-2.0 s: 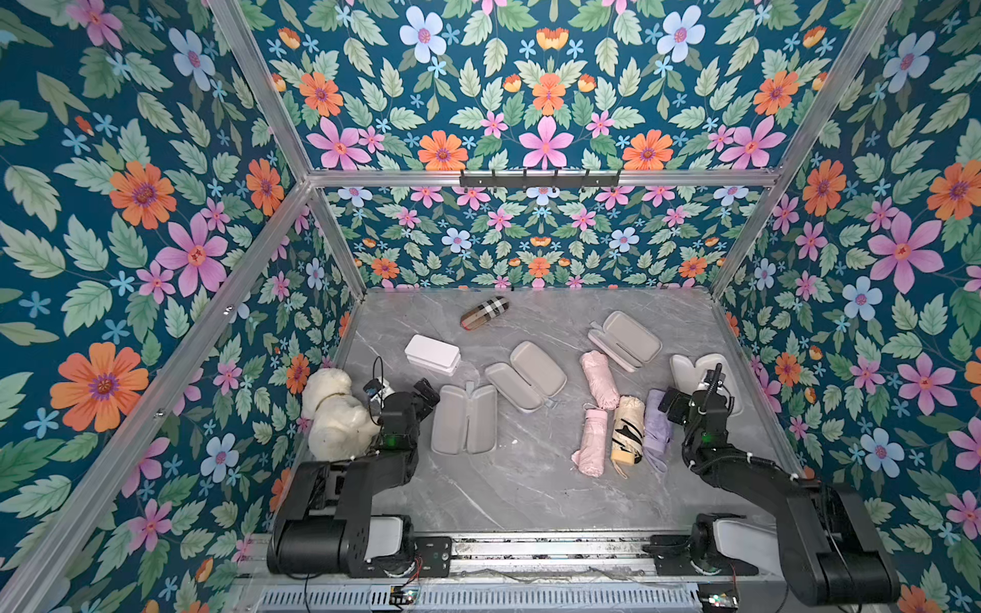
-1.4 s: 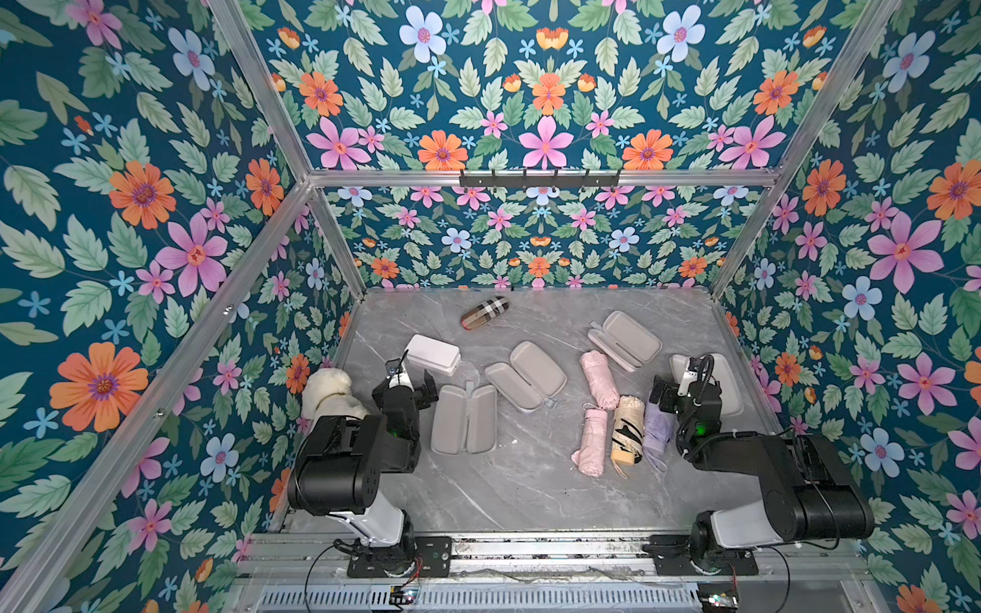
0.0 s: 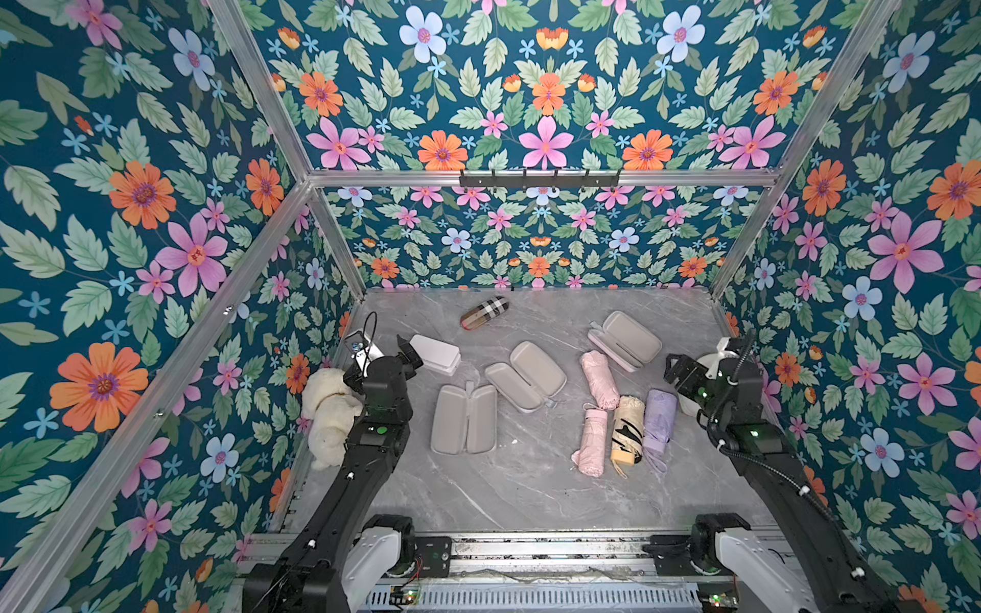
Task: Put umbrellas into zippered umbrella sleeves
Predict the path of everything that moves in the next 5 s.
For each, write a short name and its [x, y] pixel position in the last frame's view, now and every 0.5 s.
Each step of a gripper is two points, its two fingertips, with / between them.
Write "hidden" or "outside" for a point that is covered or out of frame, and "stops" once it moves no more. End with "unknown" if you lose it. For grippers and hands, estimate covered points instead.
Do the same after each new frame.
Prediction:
pink zippered sleeve with grey lining: [464, 418] [464, 418] [464, 418] [474, 415] [504, 442] [541, 451] [562, 454] stops
pink folded umbrella: [592, 441] [592, 441] [592, 441] [592, 441] [599, 437] [583, 448] [555, 464] [547, 459] stops
robot's left gripper: [362, 359]/[400, 338] [423, 390]/[456, 378] [428, 418]/[449, 407] [447, 425]/[448, 424] [465, 443]/[466, 443] [523, 451]/[523, 451] [537, 455]/[537, 455] [528, 464]/[531, 463] [529, 466]/[529, 466] [528, 464]/[529, 464] [531, 455]/[532, 455]
robot's right gripper: [667, 356]/[697, 374] [606, 395]/[634, 403] [553, 407]/[577, 407] [578, 438]/[611, 444] [586, 442]/[604, 445] [561, 457]/[576, 457] [541, 461]/[555, 463] [543, 462]/[557, 464] [545, 479]/[573, 478] [538, 473]/[564, 471] [550, 460]/[557, 459]

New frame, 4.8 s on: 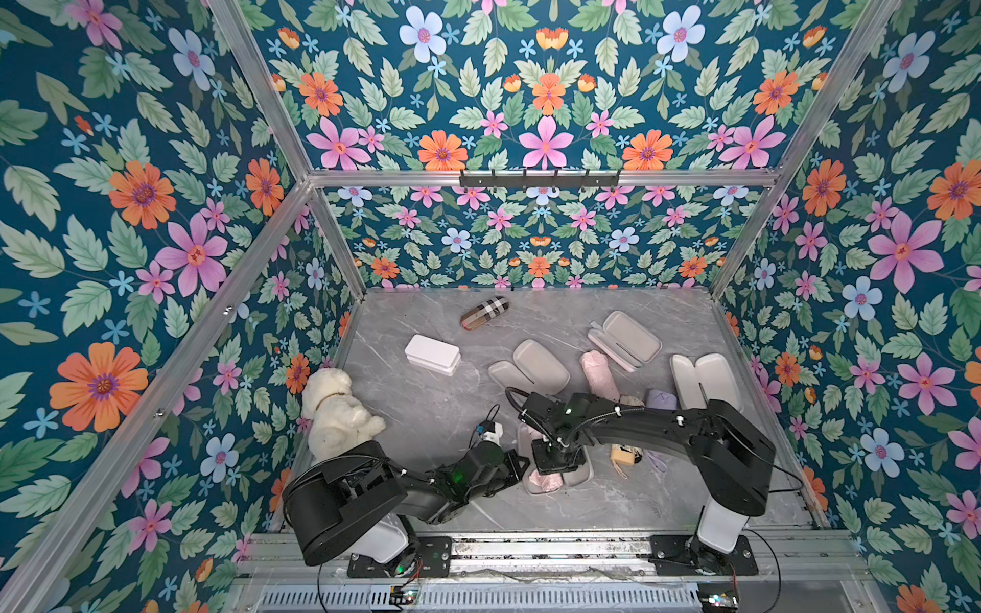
pink folded umbrella: [541, 458] [550, 449] [556, 467] [555, 471] [553, 474] [547, 465] [540, 448] [541, 450] [544, 454] hidden hidden
robot's right gripper: [543, 471]/[556, 469] [552, 469]/[562, 468] [552, 481]/[571, 480] [552, 490]/[581, 483] [559, 490]/[572, 488] [539, 469]/[550, 475] [537, 458]/[546, 463] [542, 462]/[565, 467] [573, 434]/[603, 441] [546, 443]/[571, 448] [532, 452]/[555, 460]

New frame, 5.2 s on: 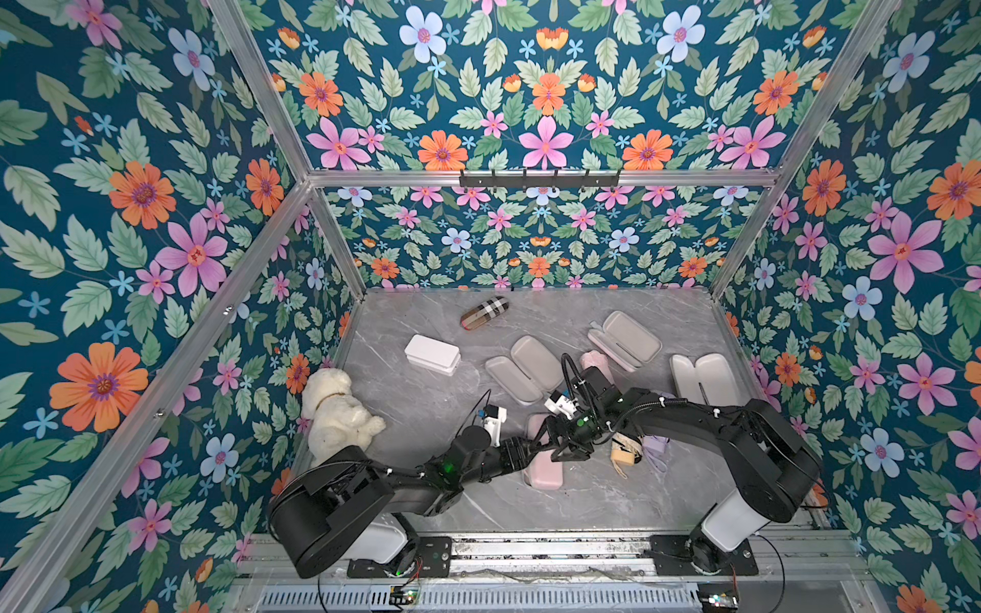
pink zippered sleeve with grey lining: [544, 452] [541, 451] [537, 452] [532, 454] [532, 453] [532, 451] [536, 442] [539, 431] [533, 433] [523, 423] [523, 423]
robot's left gripper: [525, 451]/[539, 446] [526, 454]/[541, 451] [517, 455]/[536, 451] [524, 458]/[533, 456] [526, 458]/[529, 456] [528, 455]/[530, 453] [511, 443]/[525, 434] [514, 431]/[530, 424] [530, 414]/[536, 411] [526, 399]/[531, 398] [530, 401]/[535, 401]
robot's right gripper: [531, 449]/[552, 459] [557, 442]/[572, 451] [551, 450]/[566, 458] [545, 447]/[555, 454] [543, 455]/[556, 465] [539, 454]/[541, 455] [544, 444]/[548, 448] [545, 430]/[548, 434] [537, 437]/[540, 440] [565, 434]/[575, 430] [545, 428]/[554, 417]

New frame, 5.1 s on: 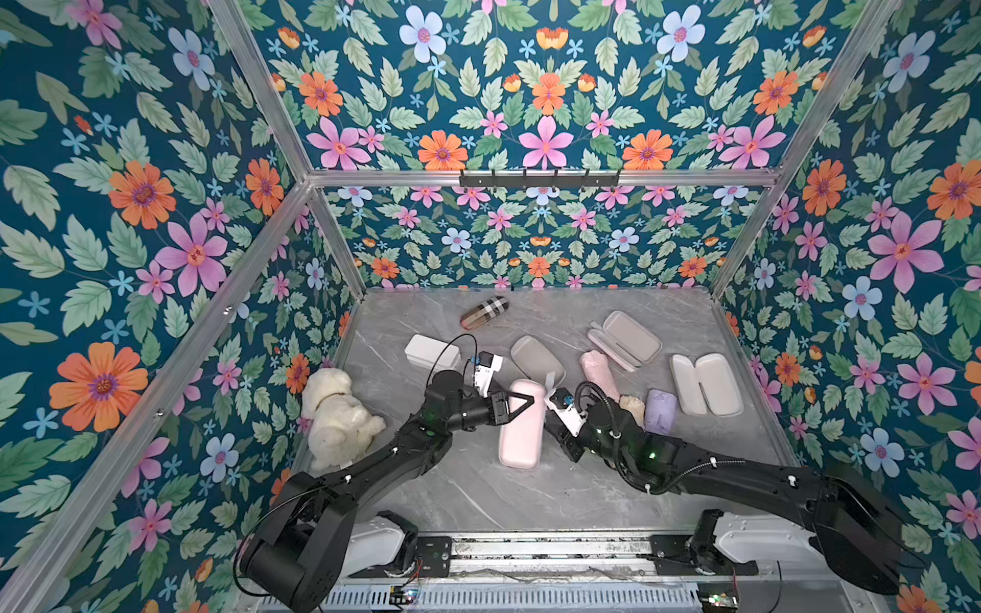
pink zippered sleeve with grey lining: [523, 423] [523, 424] [521, 421] [511, 414] [502, 408] [488, 391] [501, 386] [531, 380] [537, 393] [537, 412] [524, 403]
robot's left gripper: [529, 401]/[534, 401] [530, 401]/[535, 401] [526, 402]/[531, 402] [514, 392]/[520, 391] [497, 385]/[502, 382] [471, 374]/[475, 370] [485, 371]/[488, 367] [477, 370]/[492, 360] [508, 393]/[519, 390] [517, 394]/[523, 393] [519, 388]/[523, 389]
robot's right gripper: [543, 426]/[551, 415] [543, 422]/[546, 417] [544, 433]/[545, 432] [531, 466]/[531, 465] [515, 458]/[516, 458] [537, 409]/[553, 417] [511, 396]/[517, 407] [544, 382]/[545, 386] [556, 411]/[558, 415] [554, 413]/[555, 417] [562, 407]/[564, 414]

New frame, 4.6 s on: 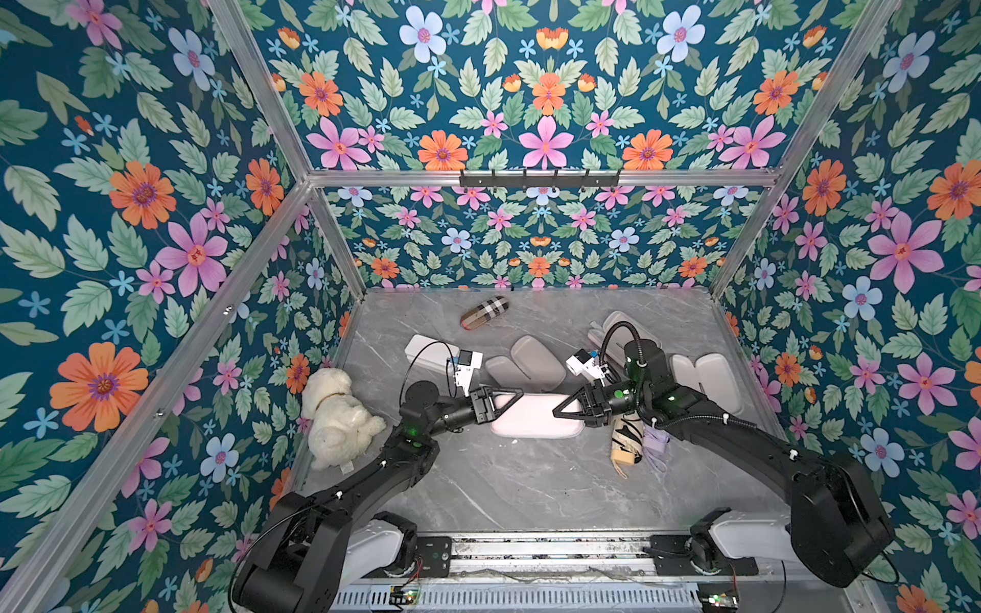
pink zippered sleeve with grey lining: [537, 415] [521, 400] [510, 388] [514, 389] [516, 390] [517, 390] [530, 386] [526, 375] [524, 379] [527, 379] [532, 381]
robot's left gripper: [518, 395]/[524, 394] [513, 381]/[517, 382] [500, 363]/[508, 369] [504, 366]/[512, 373] [504, 365]/[512, 373] [504, 366]/[512, 371] [509, 369]/[516, 371] [500, 367]/[506, 364] [495, 372]/[500, 368] [498, 379]/[503, 375] [506, 377]/[511, 372]
robot's right gripper: [553, 413]/[554, 417] [572, 406]/[575, 411] [564, 427]/[573, 415] [553, 406]/[560, 396] [554, 397]/[555, 395] [552, 414]/[552, 414] [537, 419]/[538, 418] [504, 415]/[505, 415] [542, 394]/[555, 397] [534, 379]/[542, 386] [529, 373]/[534, 380]

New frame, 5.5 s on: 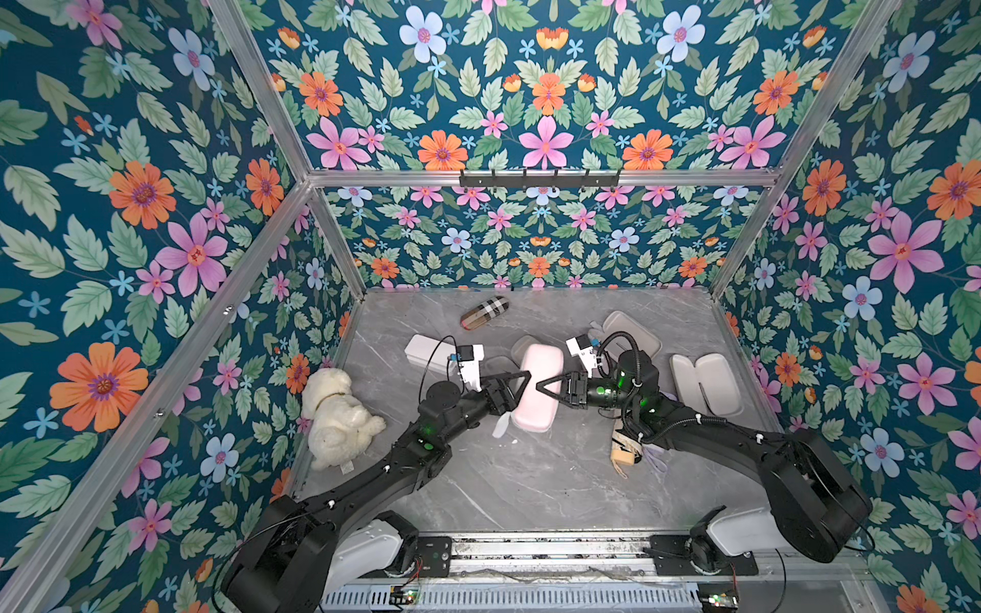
pink zippered sleeve with grey lining: [537, 388] [533, 418] [521, 401] [518, 394] [516, 396] [515, 397] [512, 398] [505, 398] [513, 407] [489, 420] [457, 431]
robot's left gripper: [511, 375]/[529, 374] [535, 382]/[544, 385] [523, 366]/[529, 367] [521, 360]/[528, 361] [521, 358]/[527, 360] [513, 363]/[519, 363] [504, 365]/[510, 363] [492, 361]/[498, 359] [513, 377]/[517, 377] [497, 365]/[510, 364] [414, 355]/[448, 346]
robot's right gripper: [537, 385]/[540, 388] [531, 416]/[533, 418] [548, 443]/[556, 435] [537, 431]/[546, 422] [536, 429]/[539, 426] [533, 443]/[533, 443] [507, 449]/[507, 448] [506, 440]/[516, 430] [523, 427]/[535, 422] [512, 424]/[514, 424] [447, 443]/[451, 445]

